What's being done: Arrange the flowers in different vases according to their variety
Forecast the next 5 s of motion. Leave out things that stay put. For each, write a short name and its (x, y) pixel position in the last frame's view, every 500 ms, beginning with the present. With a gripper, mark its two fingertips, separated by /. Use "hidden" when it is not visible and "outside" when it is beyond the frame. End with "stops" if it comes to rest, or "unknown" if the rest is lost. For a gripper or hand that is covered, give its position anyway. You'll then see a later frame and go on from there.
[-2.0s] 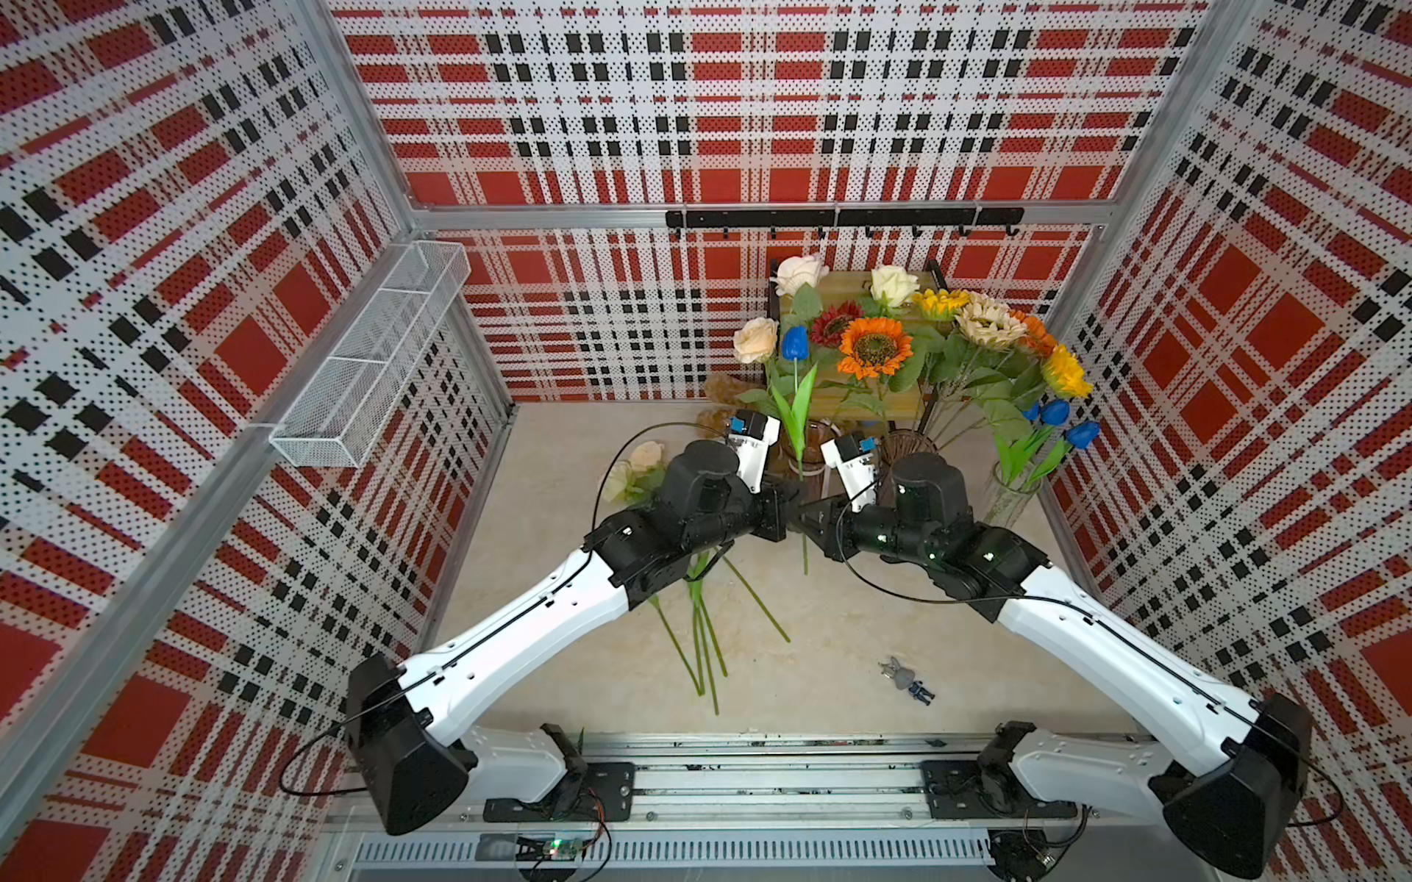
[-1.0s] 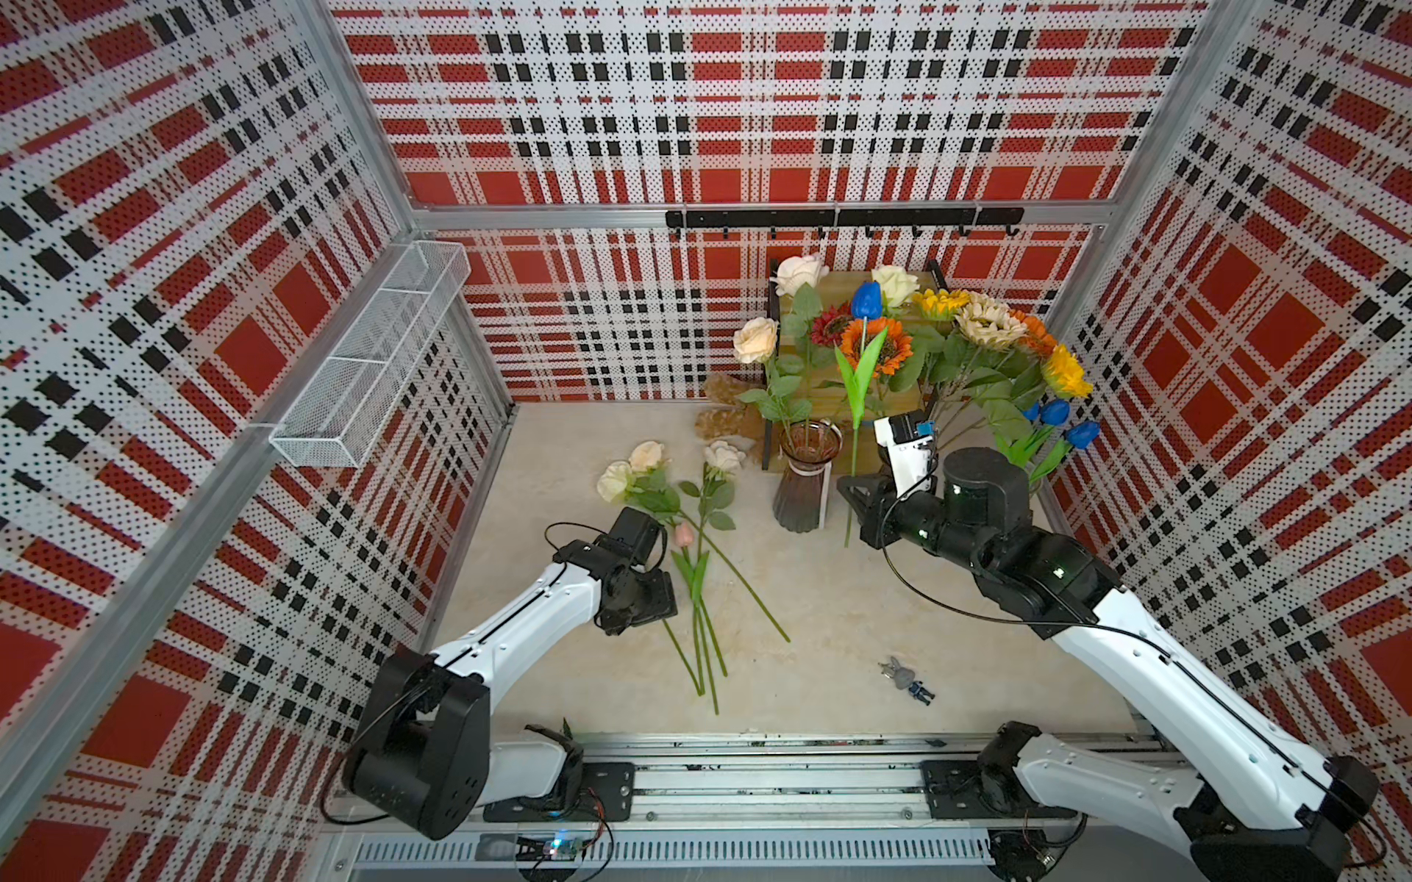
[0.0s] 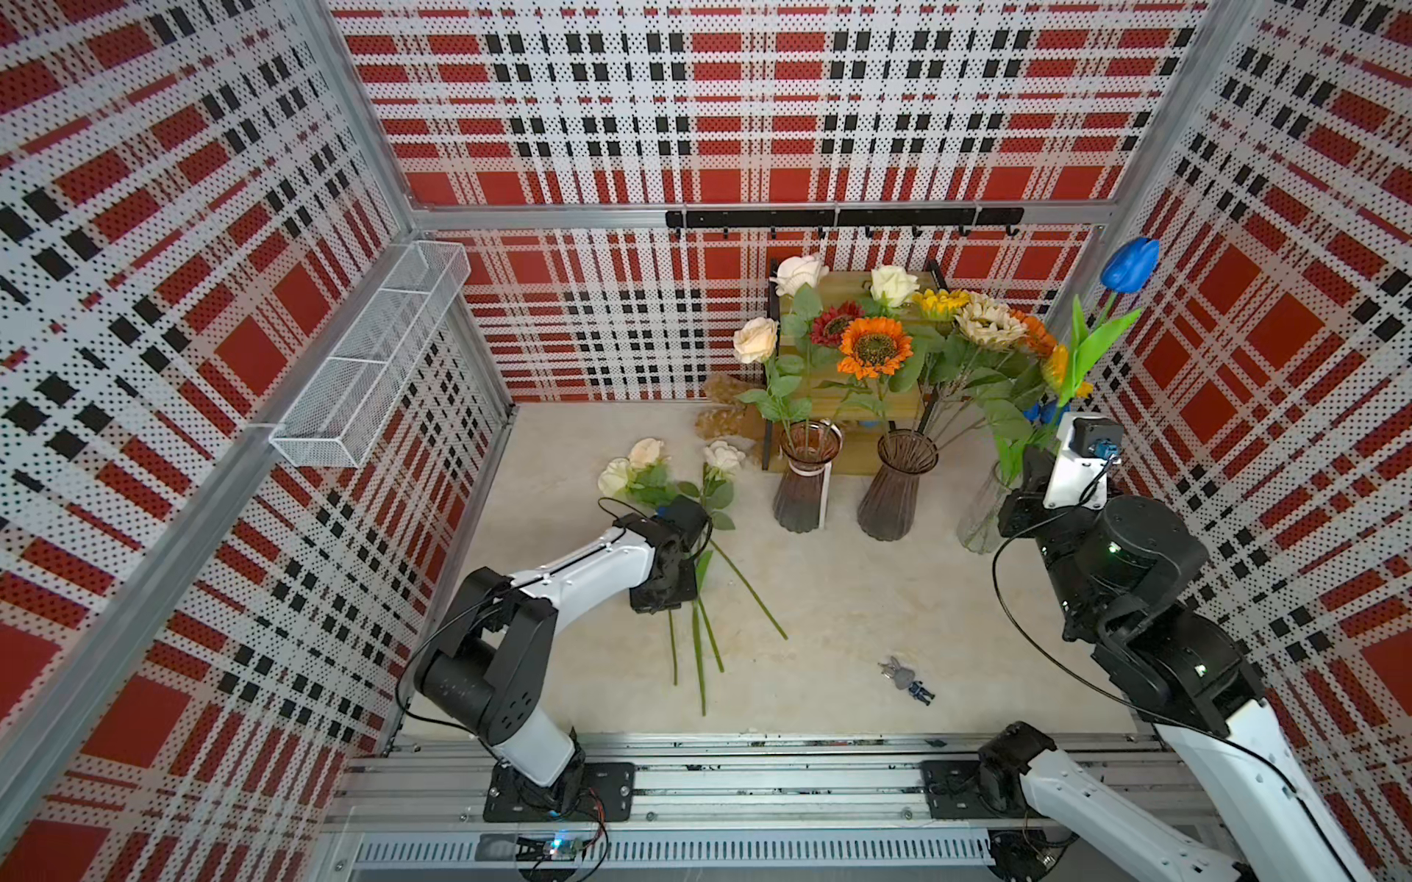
blue tulip: (1086, 357) (1096, 367) (1099, 375) (1101, 384) (1066, 399) (1048, 478) stops
blue tulip: (668, 591) (655, 530) (640, 491) (624, 452) (629, 452) (631, 452) (664, 445) (721, 445) (778, 445) (796, 440) (799, 438)
robot's left gripper: (669, 601)/(669, 601) (639, 472)/(639, 472) (636, 487)/(636, 487) (639, 493)/(639, 493) (642, 494)/(642, 494) (644, 495)/(645, 495) (679, 488)/(679, 488) (779, 497)/(779, 497) (807, 511)/(807, 511) (801, 491)/(801, 491) (807, 493)/(807, 493)
robot's right gripper: (1023, 449)/(1029, 449) (1087, 458)/(1092, 459) (1054, 436)/(1058, 437) (1044, 433)/(1047, 434) (1020, 447)/(1024, 448) (993, 464)/(1044, 476) (997, 482)/(1057, 503) (862, 518)/(899, 517) (815, 496)/(843, 490) (804, 513)/(825, 507) (794, 513)/(807, 509)

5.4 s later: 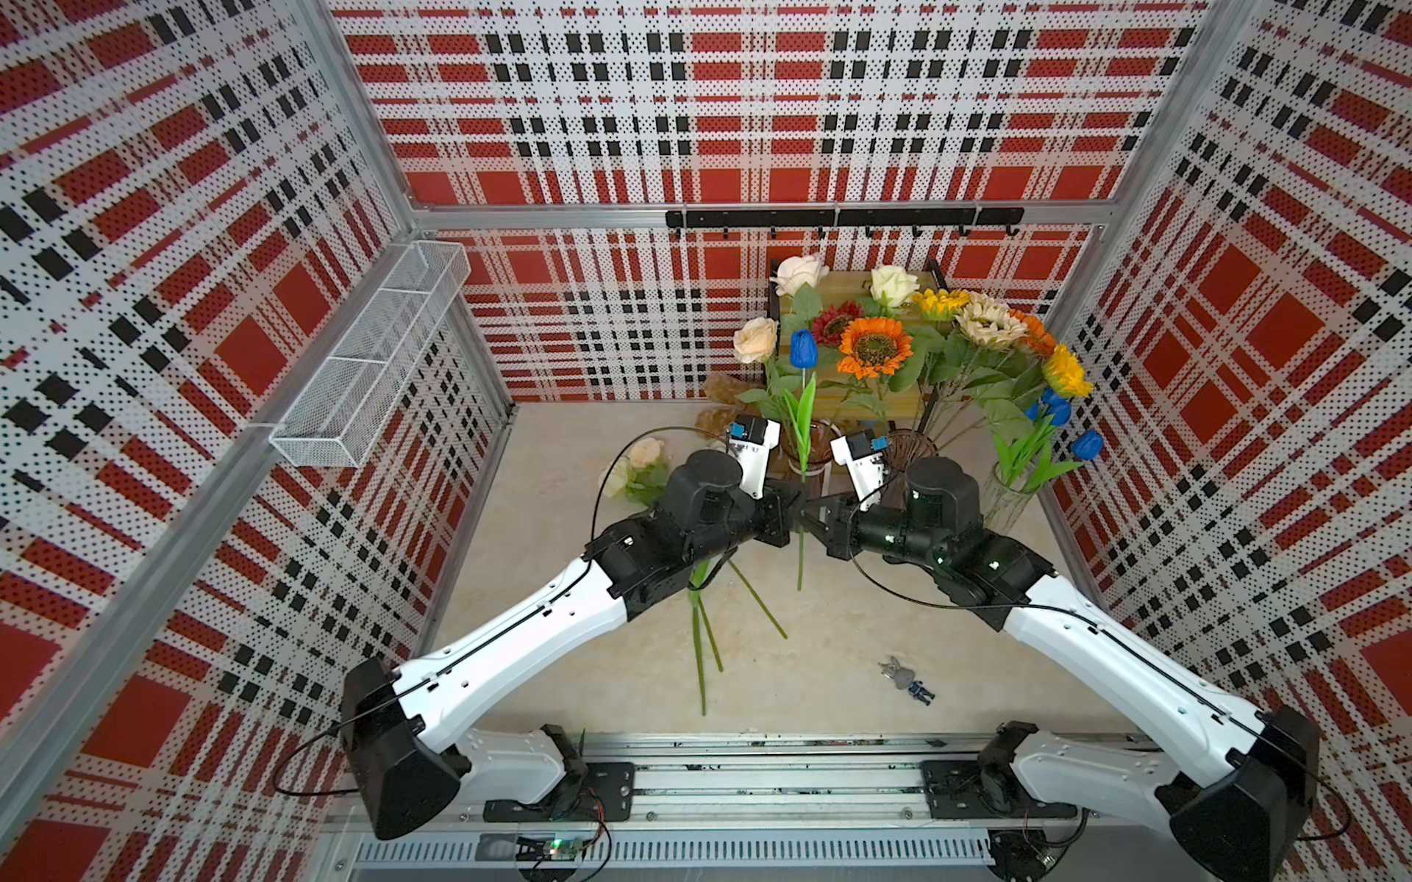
blue tulip: (801, 437) (852, 406) (977, 342) (986, 348) (994, 359) (1002, 364) (1052, 379) (1079, 384) (1094, 380) (1075, 406) (1048, 439)
pink tulip: (695, 604) (695, 604) (695, 604) (695, 604) (695, 605) (695, 609) (693, 562) (666, 512) (653, 502) stops
robot's left gripper: (803, 490)/(810, 491) (687, 486)/(719, 482) (661, 620)/(688, 618) (679, 624)/(703, 623) (691, 622)/(700, 622) (693, 622)/(694, 622) (693, 566)/(694, 566) (666, 533)/(668, 533) (653, 525)/(654, 524) stops
robot's right gripper: (792, 509)/(794, 508) (834, 476)/(837, 476) (936, 429)/(941, 428) (951, 436)/(956, 436) (961, 443)/(966, 443) (970, 443)/(975, 443) (1022, 448)/(1027, 448) (1040, 437)/(1045, 438) (1056, 423)/(1061, 424) (1041, 438)/(1045, 439) (1016, 445)/(1078, 466)

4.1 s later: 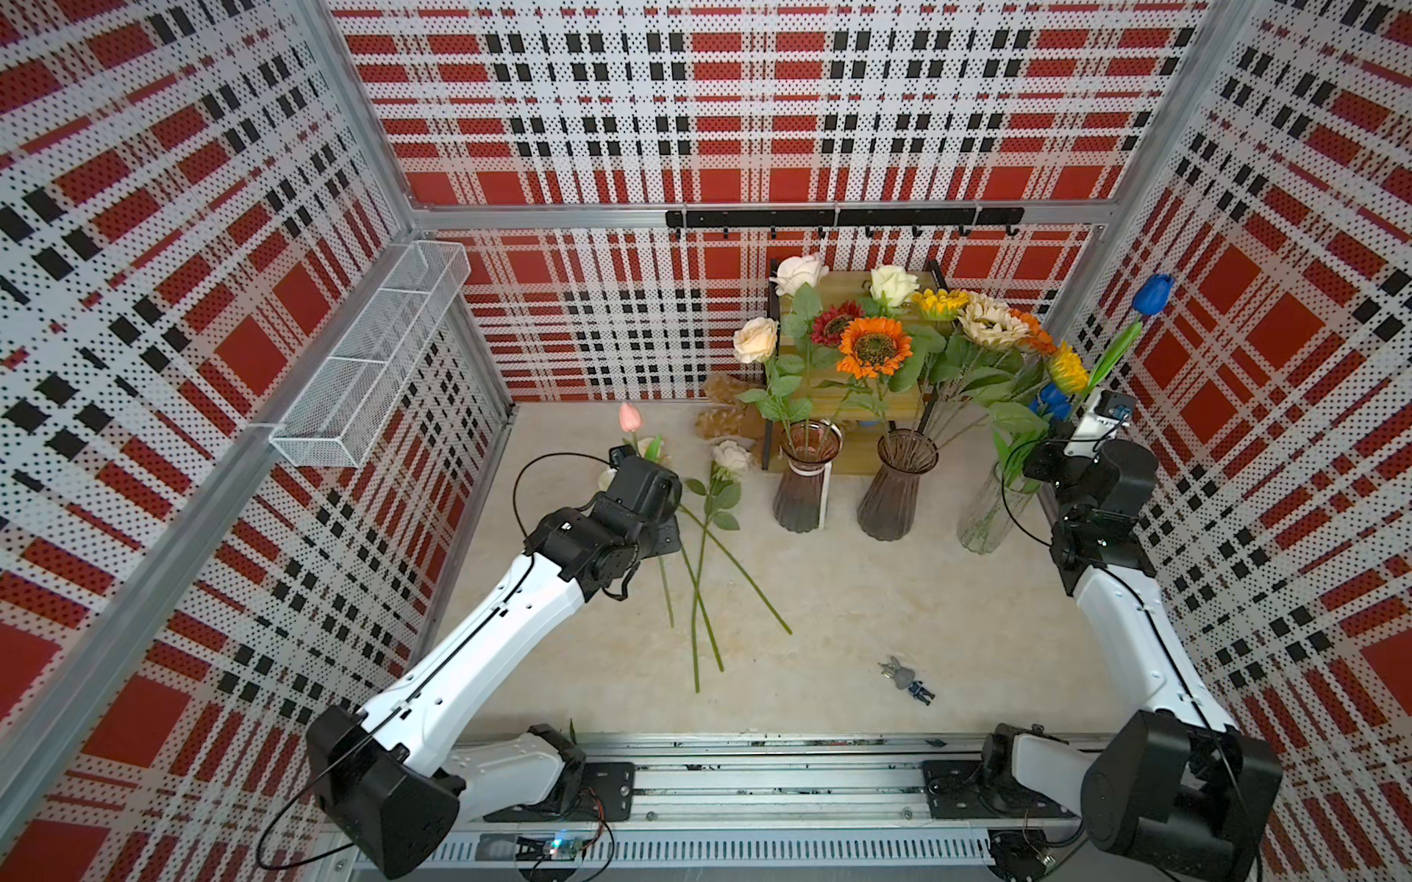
blue tulip: (1097, 379) (1070, 412) (1043, 445) (1032, 459) stops
pink tulip: (651, 501) (653, 501) (655, 502) (680, 493) (721, 476) (762, 459) (787, 444) (800, 431) (833, 416) (895, 399) (957, 381)
robot's left gripper: (652, 525)/(653, 525) (650, 526)/(652, 525) (656, 527)/(657, 526) (680, 518)/(681, 518) (760, 504)/(761, 504) (780, 494)/(781, 494) (783, 496)/(784, 496) (742, 486)/(771, 487) (653, 538)/(684, 528) (670, 551)/(693, 541) (686, 539)/(702, 528)
robot's right gripper: (1055, 422)/(1059, 423) (1032, 442)/(1046, 445) (1015, 457)/(1078, 478) (1010, 485)/(1073, 510) (861, 518)/(904, 521) (784, 526)/(814, 520) (771, 516)/(784, 512) (774, 504)/(777, 504) (827, 469)/(831, 468) (906, 454)/(910, 453) (936, 457)/(940, 456)

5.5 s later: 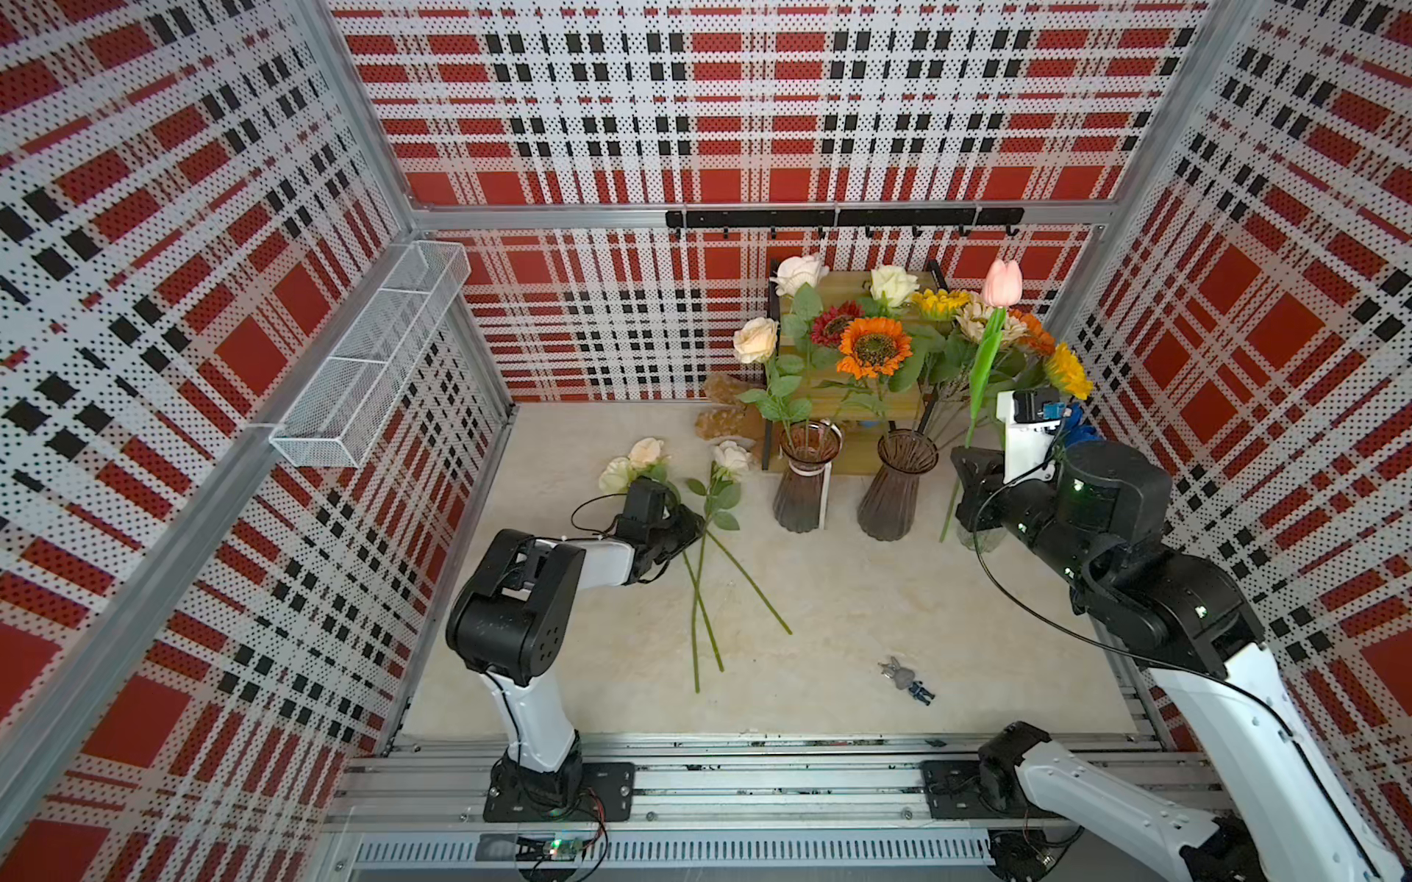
pink tulip: (982, 375) (1006, 379) (1039, 390) (1112, 390) (1111, 380) (1109, 377) (1084, 404) (1055, 437) (1032, 463) stops
cream-white rose: (686, 531) (686, 531) (688, 523) (671, 459) (645, 445) (621, 456) (628, 472) (638, 471) (653, 468) (688, 459) (711, 456)
robot's left gripper: (689, 531)/(702, 521) (694, 527)/(702, 521) (697, 522)/(699, 521) (686, 458)/(688, 457) (662, 448)/(663, 447) (638, 464)/(640, 463) (648, 479)/(650, 478) (652, 478)/(653, 477) (669, 477)/(671, 476) (709, 473)/(711, 473) (734, 467)/(736, 467)
robot's right gripper: (956, 452)/(961, 452) (981, 454)/(986, 454) (1014, 464)/(1019, 464) (1074, 451)/(1079, 452) (1079, 423)/(1083, 424) (1059, 417)/(1062, 418) (1029, 444)/(1037, 447) (997, 462)/(1055, 485) (991, 518)/(1044, 554) (907, 528)/(950, 545) (752, 527)/(789, 515)

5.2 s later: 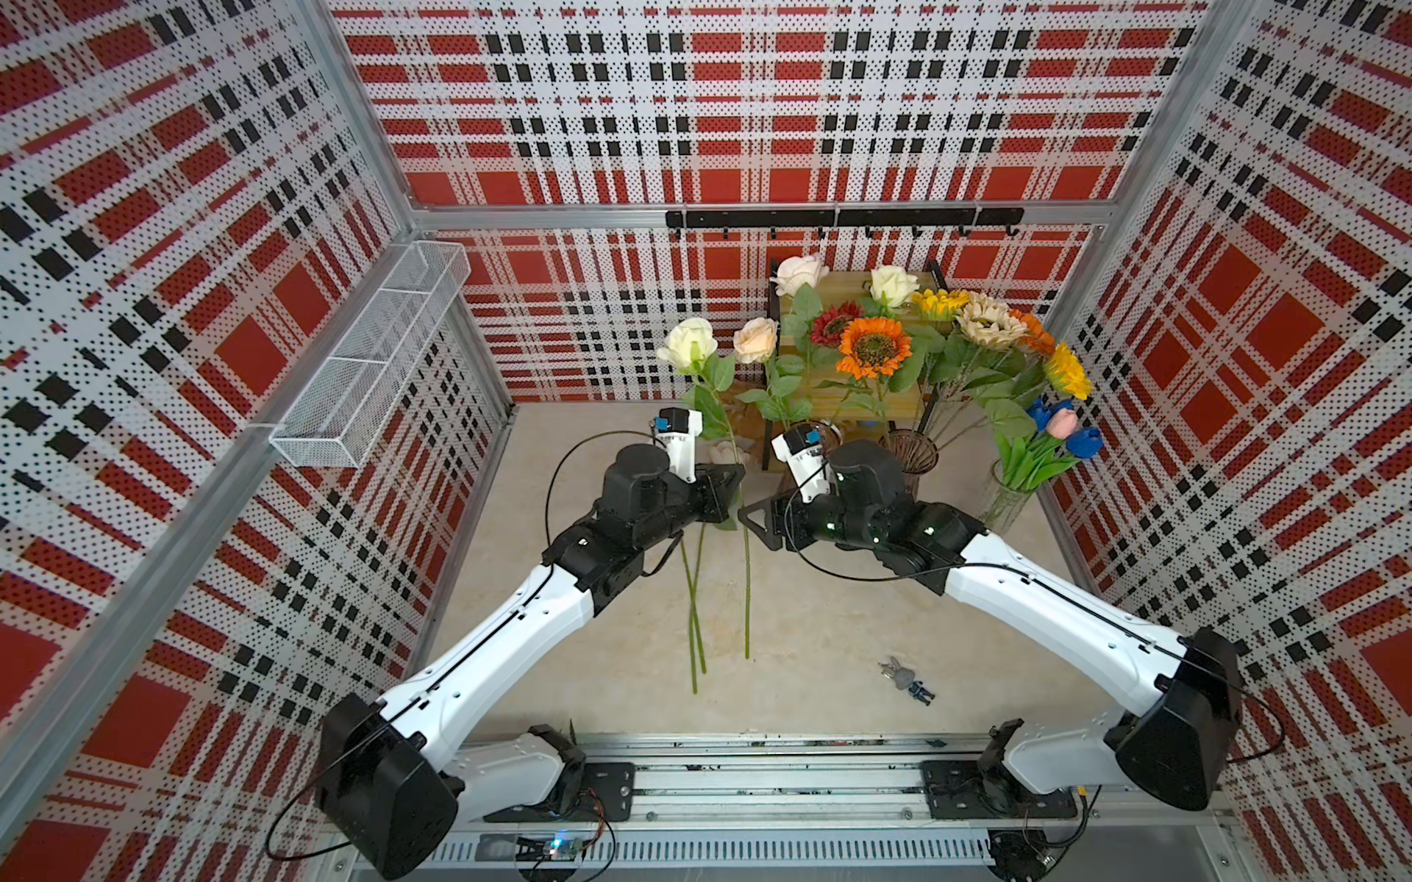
cream-white rose: (719, 456) (734, 409) (749, 362) (763, 315) (765, 284) (781, 283) (789, 309) (783, 339) (778, 369) stops
pale pink rose: (706, 545) (706, 545) (706, 545) (706, 545) (706, 545) (706, 545) (706, 545) (706, 545) (706, 545) (708, 522) (710, 493)
robot's left gripper: (741, 470)/(742, 470) (750, 474)/(751, 474) (654, 478)/(699, 464) (634, 546)/(682, 526) (643, 558)/(686, 540) (648, 556)/(686, 541) (650, 555)/(684, 542) (672, 537)/(705, 527) (695, 546)/(718, 543) (701, 549)/(709, 549) (710, 517)/(712, 517)
robot's right gripper: (740, 516)/(769, 504) (737, 505)/(749, 499) (750, 470)/(754, 469) (779, 385)/(784, 383) (786, 352)/(792, 350) (806, 342)/(812, 340) (797, 373)/(817, 366) (786, 397)/(847, 382) (807, 393)/(872, 380) (814, 410)/(878, 398) (774, 463)/(826, 450)

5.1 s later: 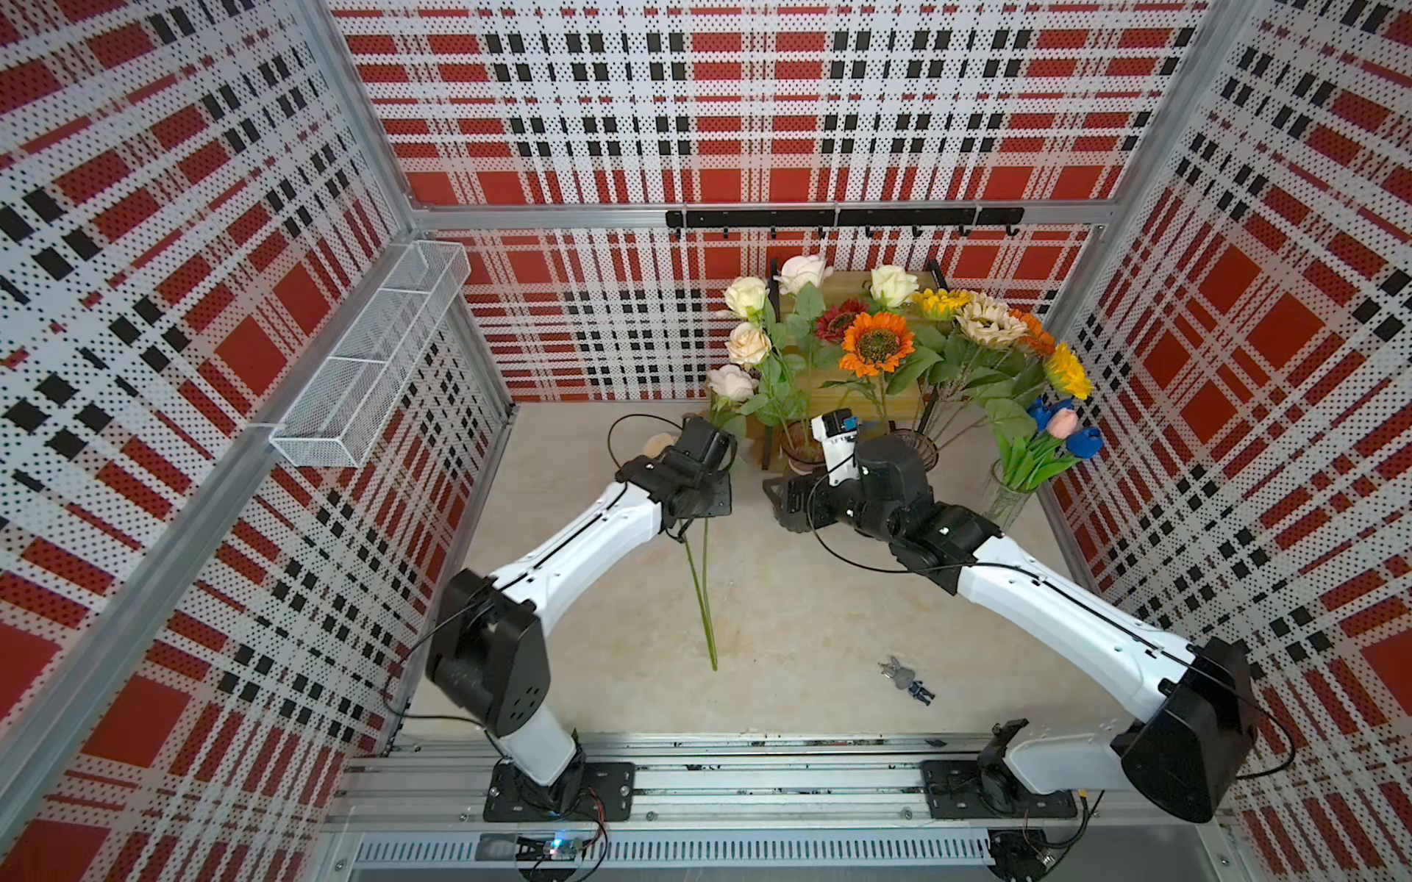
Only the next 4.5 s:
pale pink rose: (710, 487) (697, 475) (688, 451) (687, 447) (666, 468) (653, 552) (653, 598) stops
robot's left gripper: (707, 497)/(709, 497) (691, 501)/(693, 501) (687, 475)/(689, 475) (687, 474)/(689, 474) (641, 479)/(683, 466) (589, 549)/(631, 525) (600, 552)/(643, 526) (634, 626)/(666, 589) (656, 634)/(666, 601) (663, 605)/(665, 595)
robot's right gripper: (767, 483)/(816, 471) (736, 480)/(772, 469) (702, 517)/(727, 505) (681, 516)/(700, 505) (672, 501)/(674, 500) (706, 449)/(708, 447) (719, 464)/(731, 458) (754, 488)/(792, 475) (781, 485)/(820, 473) (787, 483)/(825, 471)

